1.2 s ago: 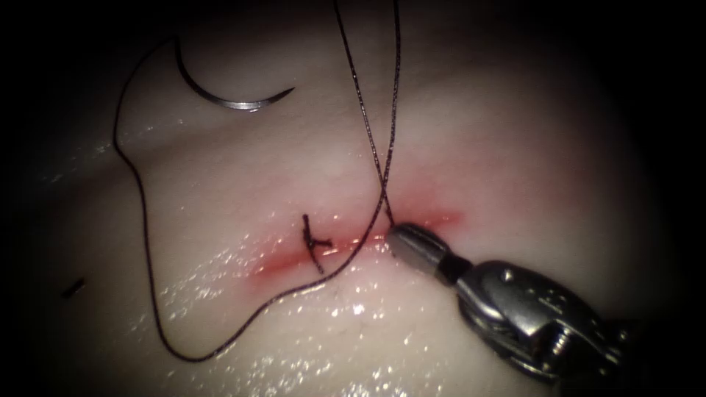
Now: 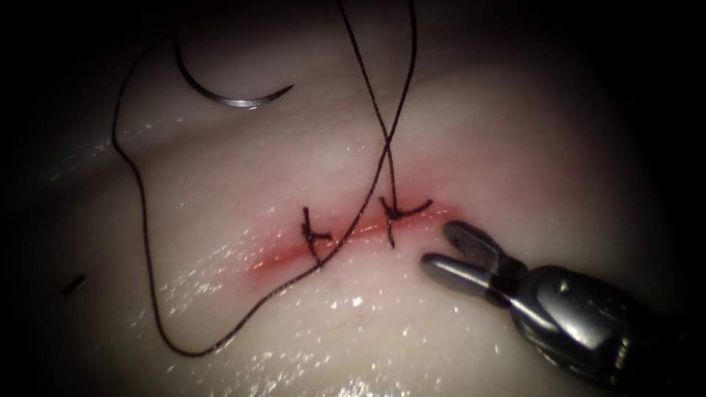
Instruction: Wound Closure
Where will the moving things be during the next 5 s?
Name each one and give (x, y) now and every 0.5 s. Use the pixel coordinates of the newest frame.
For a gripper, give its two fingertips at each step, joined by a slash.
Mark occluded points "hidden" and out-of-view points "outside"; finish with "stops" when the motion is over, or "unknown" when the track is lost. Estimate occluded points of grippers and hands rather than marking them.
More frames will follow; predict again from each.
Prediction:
black suture thread: (322, 265) (322, 264) (322, 264) (322, 262) (322, 257) (322, 251) (323, 253) (327, 268) (189, 306) (170, 327) (189, 343)
right gripper: (447, 226)/(422, 261) (423, 197)/(395, 238) (400, 168)/(367, 214) (377, 144)/(341, 195) (360, 143)/(323, 195) (343, 142)/(305, 195) (316, 156)/(300, 178) (412, 145)/(382, 199) (551, 154)/(535, 194) (559, 138)/(546, 190) (534, 114)/(518, 190)

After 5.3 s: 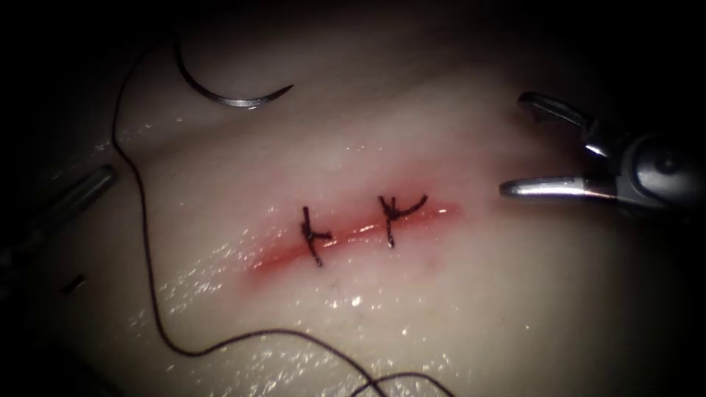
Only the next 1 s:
left gripper: (111, 168)/(117, 176) (176, 144)/(184, 230) (215, 130)/(224, 262)
right gripper: (520, 99)/(501, 190) (515, 103)/(508, 197) (513, 106)/(512, 202)

